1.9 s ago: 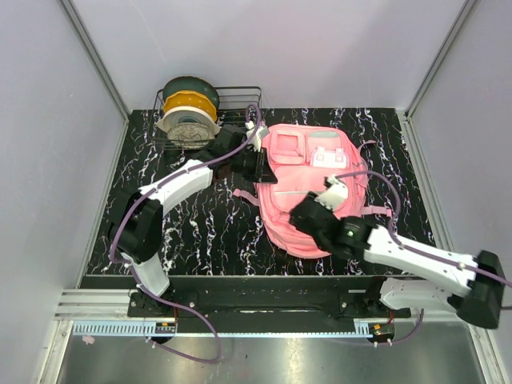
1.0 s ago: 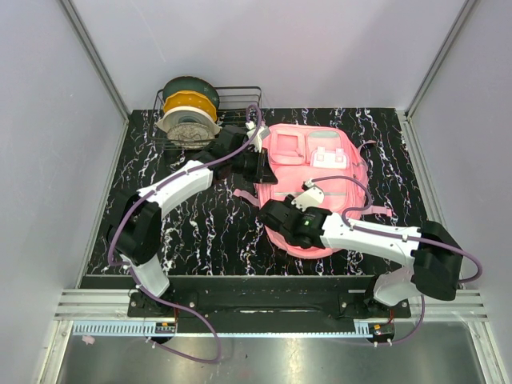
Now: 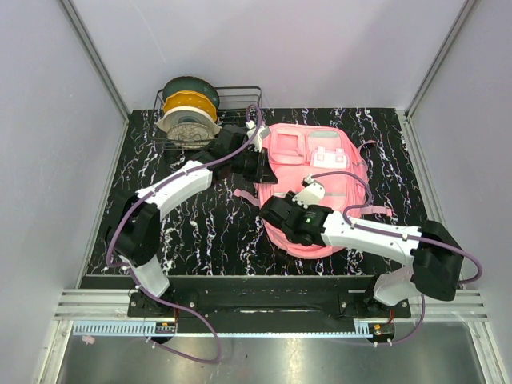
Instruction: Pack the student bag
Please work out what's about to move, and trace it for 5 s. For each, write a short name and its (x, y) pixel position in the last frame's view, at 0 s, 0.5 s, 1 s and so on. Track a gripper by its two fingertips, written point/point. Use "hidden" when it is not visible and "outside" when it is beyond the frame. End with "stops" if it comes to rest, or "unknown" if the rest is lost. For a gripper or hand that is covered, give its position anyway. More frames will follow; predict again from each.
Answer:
pink backpack: (312, 190) (312, 190) (310, 190) (299, 191) (298, 185) (300, 182) (303, 180) stops
robot's left gripper: (276, 181)/(277, 181) (276, 180)/(277, 181) (273, 180)/(274, 180) (257, 174)/(261, 175) (231, 182)/(250, 185) (239, 194)/(258, 191) (253, 188)/(257, 186) (254, 185)/(265, 183) (251, 186)/(268, 182) (262, 169)/(273, 167) (271, 170)/(271, 170)
robot's right gripper: (278, 212)/(285, 216) (281, 216)/(283, 216) (307, 217)/(307, 217) (331, 213)/(331, 213) (319, 210)/(319, 210) (311, 209)/(311, 209) stops

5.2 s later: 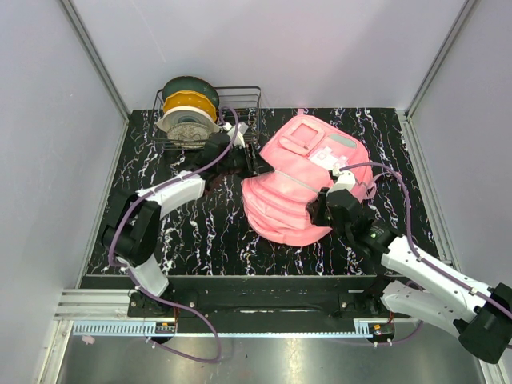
robot's left gripper: (266, 170)/(273, 169) (249, 177)/(268, 174) (262, 178)/(262, 178) (260, 176)/(260, 176) (250, 180)/(250, 180) (259, 176)/(273, 173) (262, 176)/(275, 171) (259, 178)/(275, 171) (268, 173)/(268, 173) (262, 173)/(262, 173) (260, 174)/(260, 174)
robot's right gripper: (309, 207)/(309, 207) (309, 207)/(309, 207) (310, 207)/(310, 207) (322, 204)/(322, 204) (338, 200)/(338, 200) (327, 201)/(327, 201) (323, 201)/(323, 201) (321, 201)/(321, 201) (324, 203)/(324, 203) (325, 203)/(325, 203) (328, 197)/(350, 205)

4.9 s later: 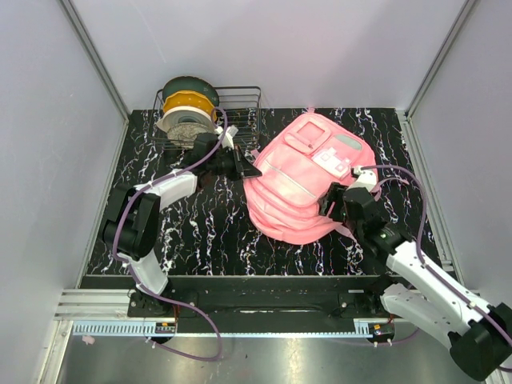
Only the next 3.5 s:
robot's left gripper: (260, 173)/(260, 173) (259, 175)/(259, 175) (269, 187)/(269, 187) (282, 202)/(292, 200) (276, 194)/(291, 198) (235, 156)/(258, 166) (184, 167)/(210, 162) (173, 173)/(200, 166)
robot's right gripper: (321, 199)/(340, 203) (329, 194)/(349, 209) (327, 185)/(346, 201) (329, 168)/(350, 180) (345, 151)/(369, 163) (369, 147)/(396, 162) (360, 153)/(386, 165) (378, 156)/(401, 171)

